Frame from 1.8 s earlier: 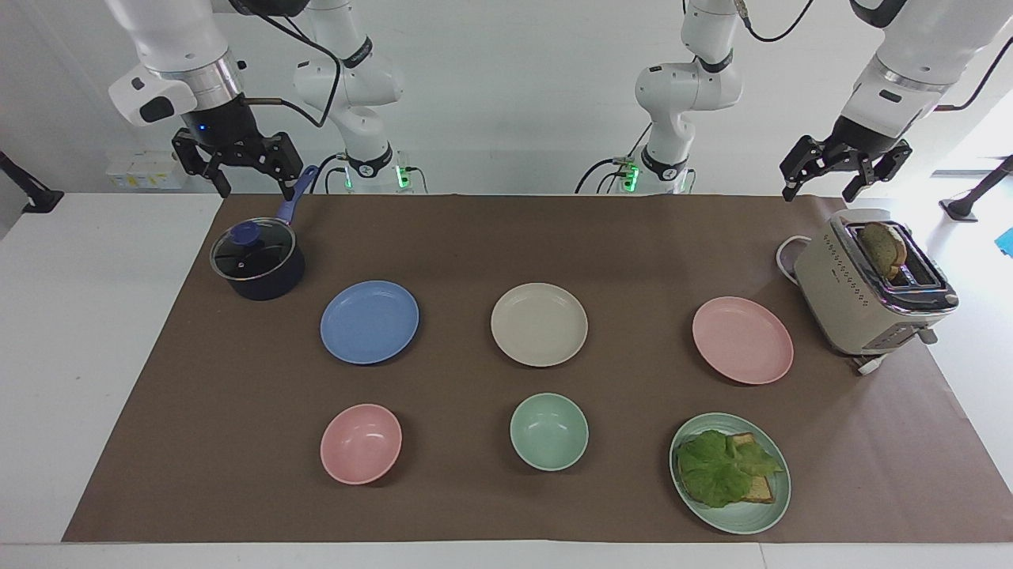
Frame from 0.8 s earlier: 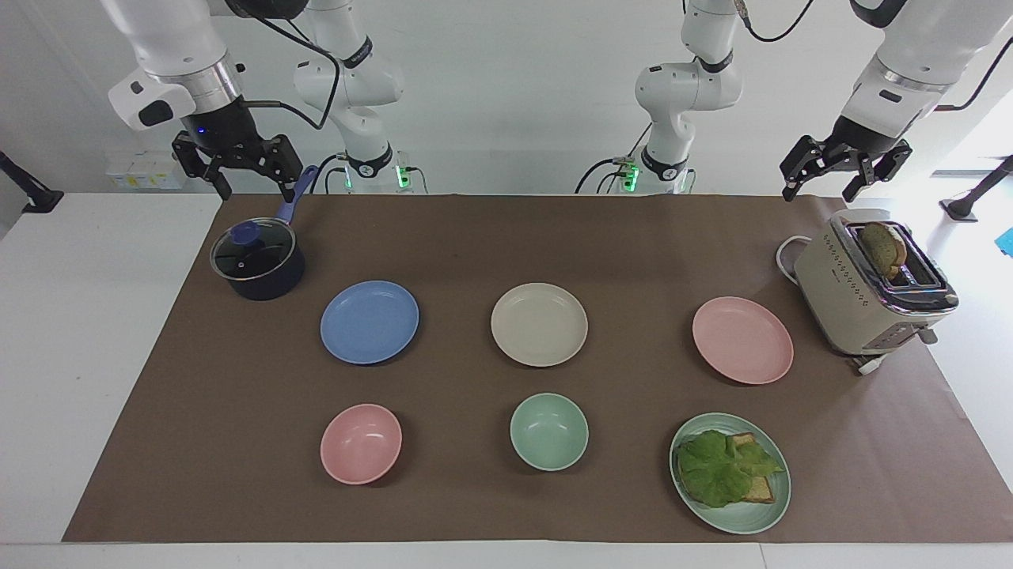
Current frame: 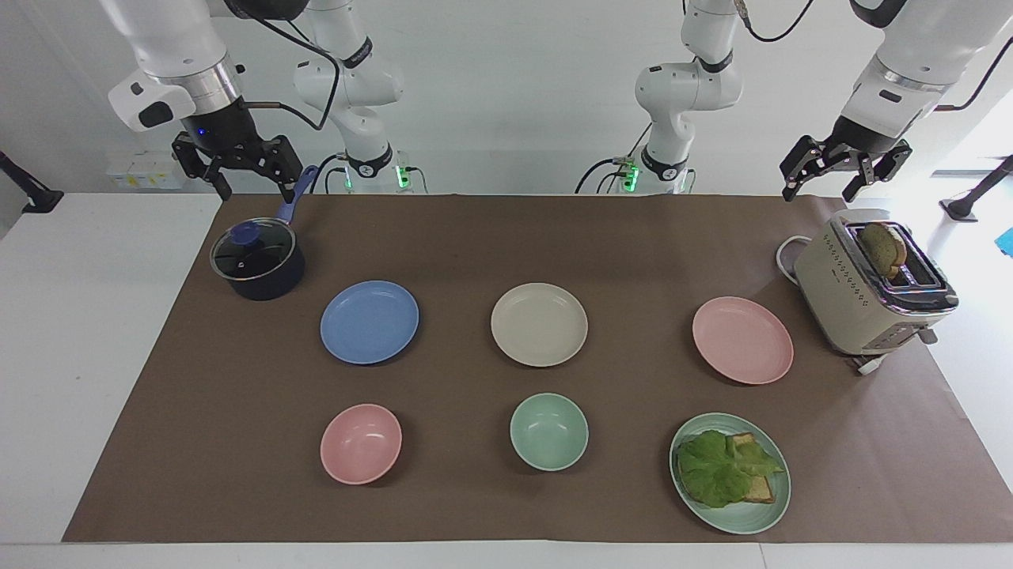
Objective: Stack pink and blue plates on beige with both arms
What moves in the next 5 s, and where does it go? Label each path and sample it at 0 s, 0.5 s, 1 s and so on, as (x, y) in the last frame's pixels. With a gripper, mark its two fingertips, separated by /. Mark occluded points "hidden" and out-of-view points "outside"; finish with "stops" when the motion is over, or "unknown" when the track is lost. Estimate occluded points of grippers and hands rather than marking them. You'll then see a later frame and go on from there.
pink plate: (742, 340) (742, 340) (742, 340) (742, 340) (742, 340) (738, 338) (730, 329) (683, 311) (596, 303) (554, 306) (543, 315)
right gripper: (788, 201)/(847, 201) (787, 201)/(845, 201) (780, 224)/(834, 223) (771, 274)/(819, 269) (755, 316)/(786, 313) (761, 322)/(776, 321) (765, 314)/(771, 316) (726, 298)/(730, 301) (639, 297)/(644, 300) (595, 301)/(600, 304) (578, 305)/(594, 308)

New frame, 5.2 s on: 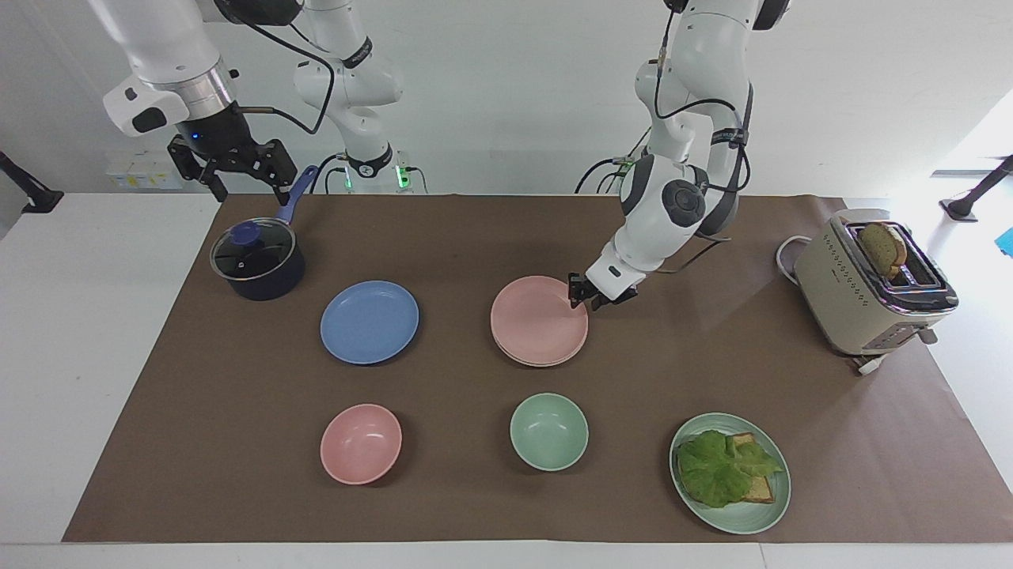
left gripper: (222, 202)/(285, 205) (222, 202)/(285, 205) (222, 202)/(285, 205) (222, 202)/(285, 205) (222, 203)/(285, 206) (223, 213)/(286, 216) (256, 265)/(314, 265) (281, 303)/(332, 301) (289, 318)/(337, 314) (302, 324)/(339, 319) (325, 327)/(334, 324)
right gripper: (573, 307)/(594, 310) (609, 306)/(653, 307) (721, 293)/(773, 290) (772, 259)/(830, 259) (772, 248)/(833, 248) stops

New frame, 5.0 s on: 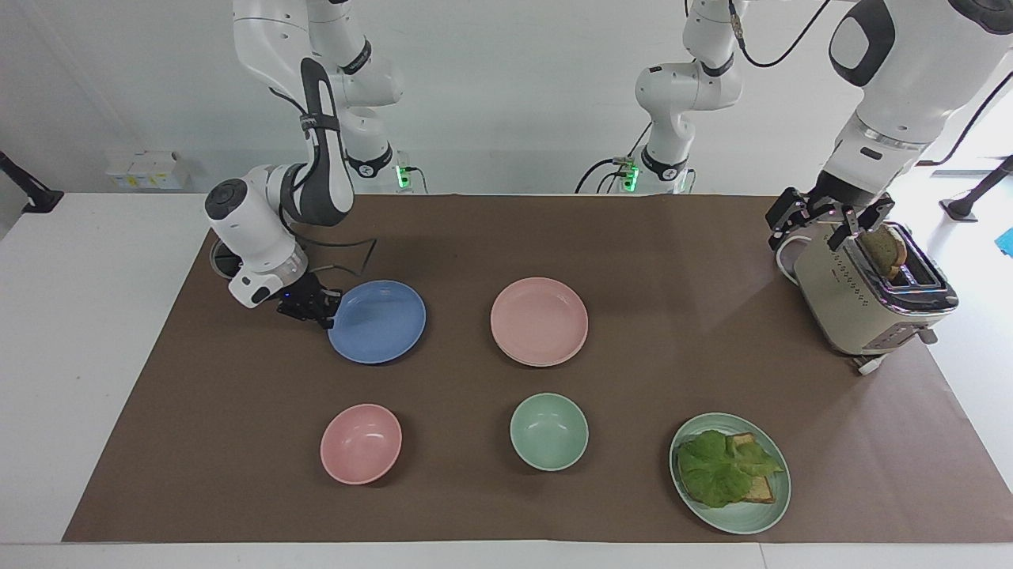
blue plate: (377, 321) (376, 323) (391, 316) (446, 296) (504, 298) (531, 308) (539, 315) stops
left gripper: (326, 327)/(334, 324) (325, 327)/(332, 326) (337, 320)/(343, 319) (391, 303)/(397, 302) (451, 301)/(457, 299) (480, 307)/(486, 304) (489, 314)/(495, 310) (488, 317)/(494, 313) (486, 319)/(495, 316) (448, 314)/(489, 313) (338, 288)/(388, 297)

